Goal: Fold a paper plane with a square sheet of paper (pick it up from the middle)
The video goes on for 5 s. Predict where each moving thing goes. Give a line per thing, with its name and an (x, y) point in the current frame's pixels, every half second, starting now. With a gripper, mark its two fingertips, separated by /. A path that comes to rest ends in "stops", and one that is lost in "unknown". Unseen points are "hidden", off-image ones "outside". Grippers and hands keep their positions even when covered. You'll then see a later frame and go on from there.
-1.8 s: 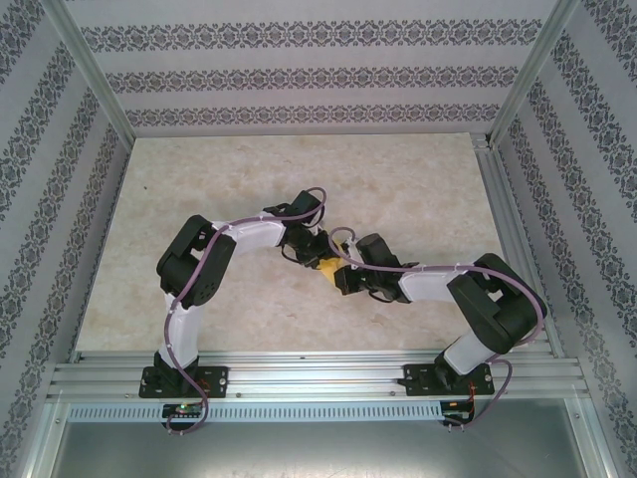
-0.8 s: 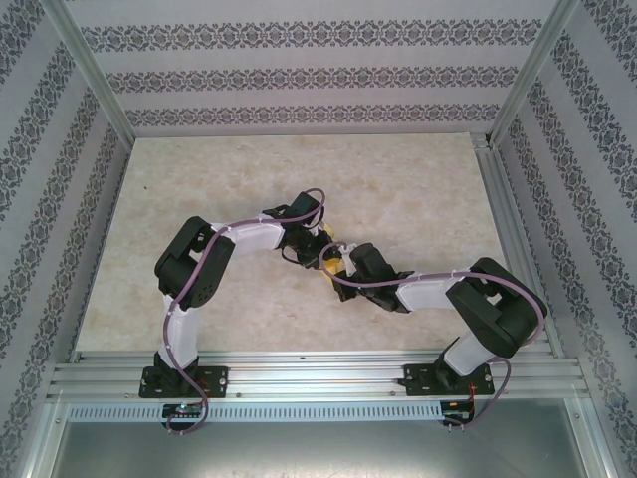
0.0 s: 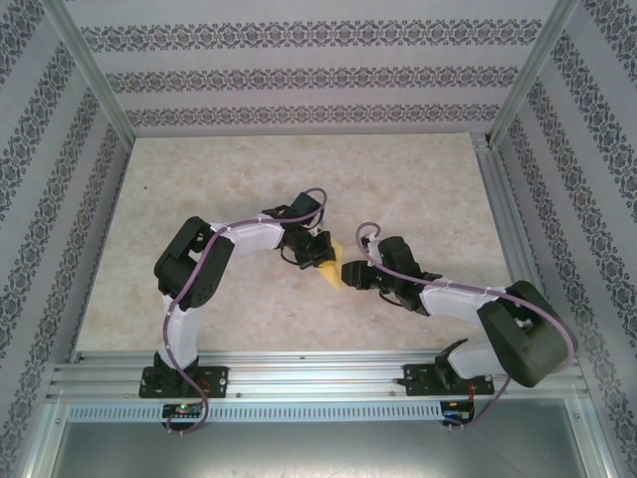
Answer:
robot's left gripper: (333, 264)/(333, 263) (332, 268)/(333, 268) (334, 266)/(334, 266) (332, 266)/(333, 266) (328, 269)/(329, 269) (326, 269)/(327, 268) (325, 271)/(326, 270) (323, 269)/(324, 268) (321, 268)/(322, 268) (320, 266)/(320, 266) (315, 269)/(316, 269)
robot's right gripper: (339, 272)/(346, 272) (338, 273)/(341, 274) (337, 275)/(338, 275) (337, 277)/(338, 278) (336, 275)/(338, 275) (336, 274)/(338, 275) (335, 275)/(337, 276) stops

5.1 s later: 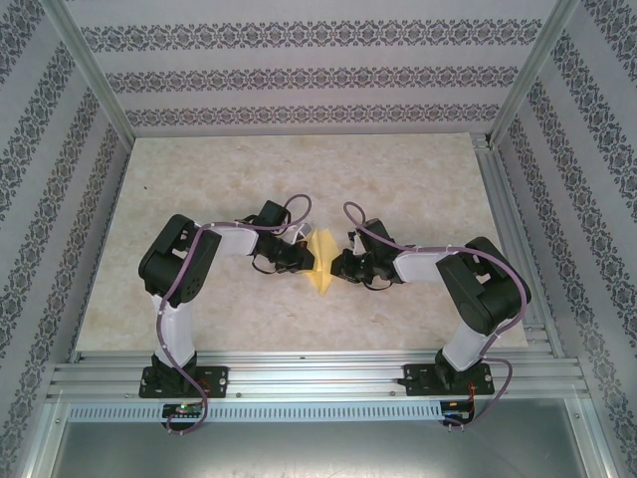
robot's left gripper: (315, 270)/(315, 269) (320, 258)/(320, 258) (324, 256)/(324, 255) (325, 255)/(326, 255) (322, 257)/(328, 254) (321, 261)/(330, 254) (322, 265)/(329, 260) (326, 264)/(327, 263) stops

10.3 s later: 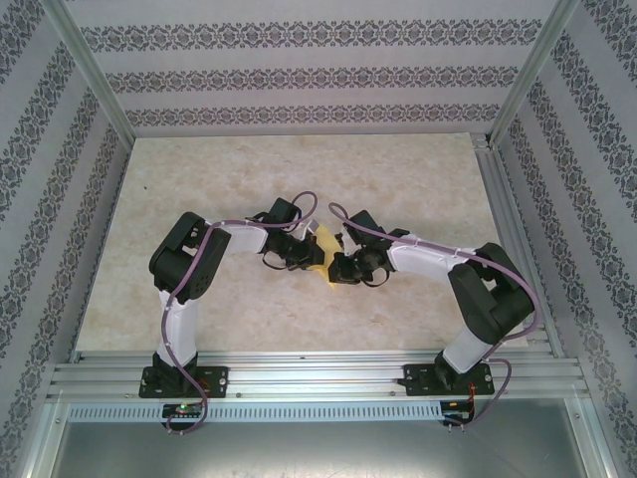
robot's left gripper: (325, 266)/(326, 265) (325, 266)/(326, 265) (321, 265)/(325, 263) (313, 249)/(320, 246) (313, 243)/(314, 242) (325, 256)/(326, 256) stops

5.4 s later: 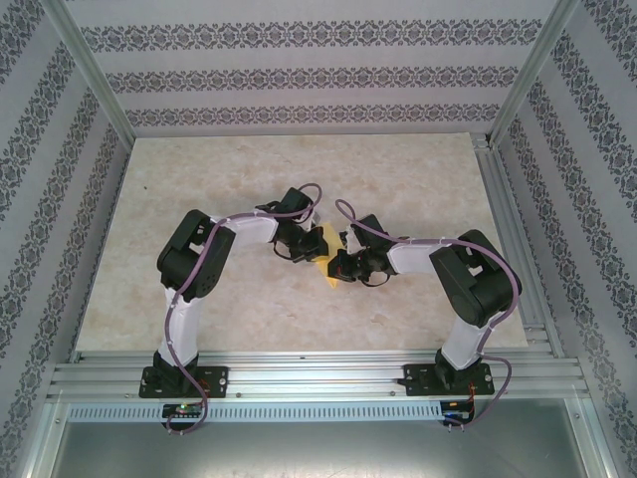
robot's left gripper: (326, 257)/(326, 256) (323, 246)/(323, 246) (319, 235)/(319, 234) (303, 211)/(304, 210) (315, 203)/(316, 203) (325, 234)/(326, 234) (326, 231)/(326, 231) (324, 223)/(325, 222) (306, 202)/(308, 201) (282, 232)/(285, 230) (278, 248)/(284, 245)
robot's right gripper: (328, 277)/(328, 277) (328, 277)/(328, 277) (328, 277)/(328, 277) (328, 277)/(328, 277) (331, 278)/(331, 278) (330, 278)/(330, 278) (329, 277)/(329, 277) (329, 275)/(329, 275) (330, 274)/(331, 274) (334, 250)/(341, 249) (332, 256)/(341, 256)

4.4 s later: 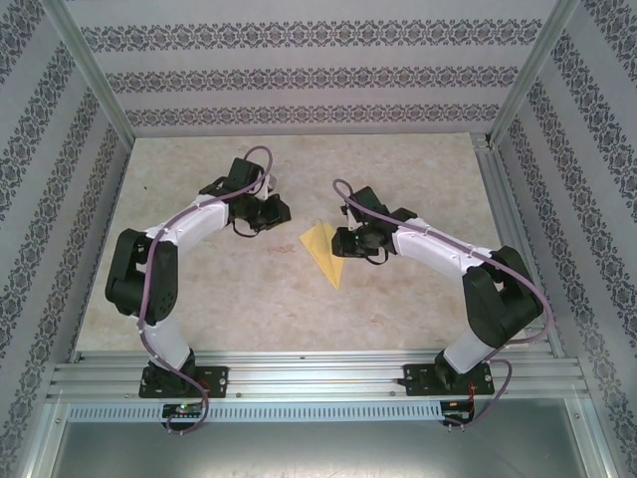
robot's left gripper: (287, 220)/(290, 219) (275, 243)/(281, 240) (304, 261)/(310, 257) (329, 248)/(330, 247) (323, 261)/(323, 261) (322, 264)/(322, 263) (320, 265)/(321, 265) (319, 267)/(320, 267) (319, 269)/(320, 268) stops
robot's right gripper: (335, 251)/(342, 251) (328, 251)/(337, 251) (333, 263)/(344, 264) (338, 263)/(348, 265) (339, 258)/(348, 261) (335, 258)/(344, 262) (333, 258)/(340, 261) (334, 262)/(342, 265) (330, 261)/(338, 263) (331, 258)/(339, 261) (334, 257)/(344, 260)

